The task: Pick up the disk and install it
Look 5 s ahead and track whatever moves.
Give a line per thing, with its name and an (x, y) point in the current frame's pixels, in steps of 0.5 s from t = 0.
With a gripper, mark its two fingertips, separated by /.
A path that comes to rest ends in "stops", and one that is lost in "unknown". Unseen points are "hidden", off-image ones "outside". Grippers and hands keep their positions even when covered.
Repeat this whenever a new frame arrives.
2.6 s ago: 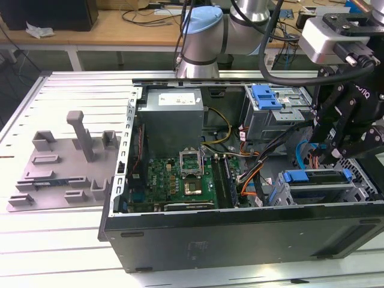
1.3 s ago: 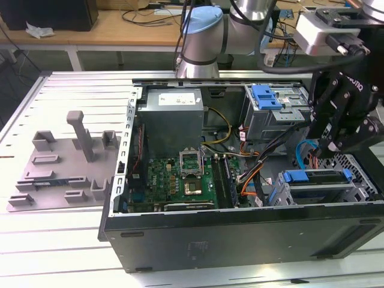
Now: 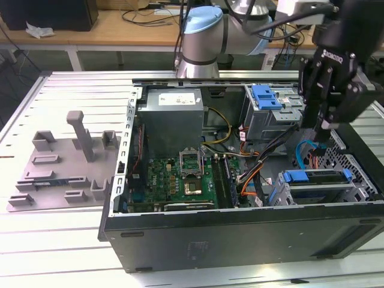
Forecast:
gripper: (306, 125)/(318, 137) (301, 116)/(312, 126) (305, 115)/(315, 125) (312, 115)/(322, 125) (317, 116)/(328, 125) (325, 116)/(336, 125) (328, 119)/(338, 128) (329, 121)/(339, 129) (331, 123)/(339, 131) (332, 125)/(340, 133) (333, 127)/(342, 135)

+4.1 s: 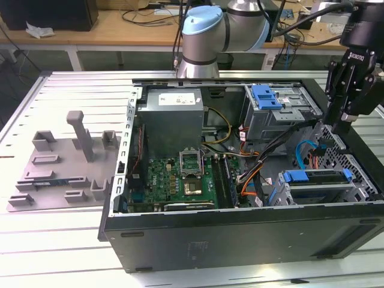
gripper: (331, 123)/(340, 131) (332, 125)/(340, 133) (333, 128)/(342, 135) (330, 129)/(338, 136) (328, 130)/(333, 136) (329, 133)/(333, 136) (329, 135)/(333, 139) (328, 138)/(332, 141) stops

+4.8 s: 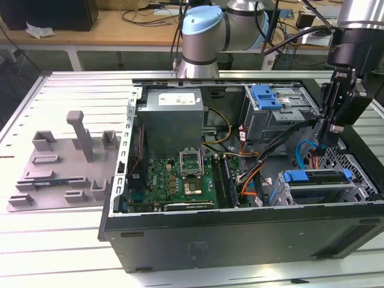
black SATA power connector: (326, 143) (326, 143) (326, 143) (326, 143) (326, 143) (327, 147) (327, 150) stops
gripper: (326, 140)/(330, 143) (326, 139)/(330, 143) (326, 140)/(329, 143) (327, 141)/(329, 142) (327, 141)/(329, 142) (329, 145)/(330, 146) (328, 147)/(329, 148) (327, 147)/(329, 149) (327, 146)/(328, 148) (328, 145)/(330, 147) (330, 146)/(332, 148)

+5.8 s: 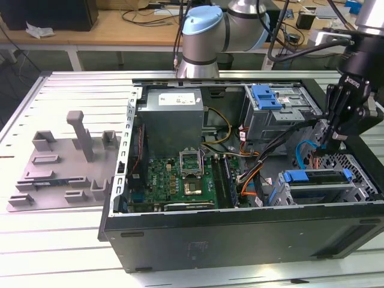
black SATA power connector: (328, 152) (328, 153) (329, 153) (329, 154) (329, 155) (330, 156) (330, 157) (331, 160) (330, 161) stops
gripper: (329, 146)/(331, 148) (331, 147)/(332, 149) (331, 148)/(333, 150) (331, 150)/(333, 153) (332, 152)/(334, 154) (333, 152)/(335, 154) (333, 153)/(336, 156) (333, 156)/(335, 159) (331, 158)/(333, 161) stops

